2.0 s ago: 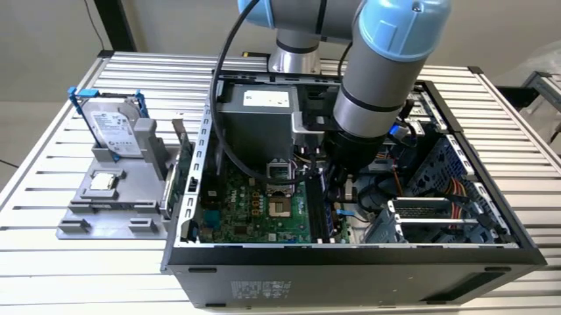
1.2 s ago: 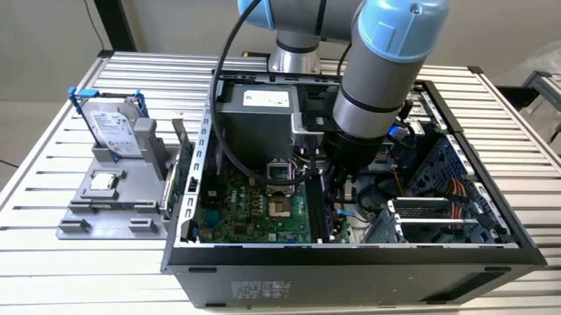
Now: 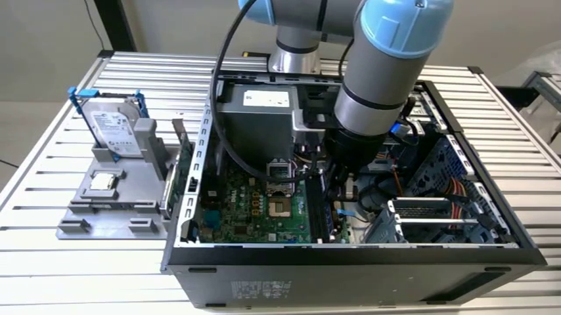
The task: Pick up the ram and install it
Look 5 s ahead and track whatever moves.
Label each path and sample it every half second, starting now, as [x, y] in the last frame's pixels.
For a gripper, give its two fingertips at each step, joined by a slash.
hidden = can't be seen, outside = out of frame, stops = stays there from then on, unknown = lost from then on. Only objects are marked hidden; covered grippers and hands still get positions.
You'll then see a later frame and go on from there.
gripper: [329, 199]/[329, 199] [330, 196]/[330, 196] [331, 194]/[331, 194] [331, 192]/[331, 192] [332, 191]/[332, 191] [332, 190]/[332, 190] [333, 189]/[333, 189] [333, 187]/[333, 187] [334, 185]/[334, 185] [335, 182]/[335, 182] [336, 179]/[336, 179]

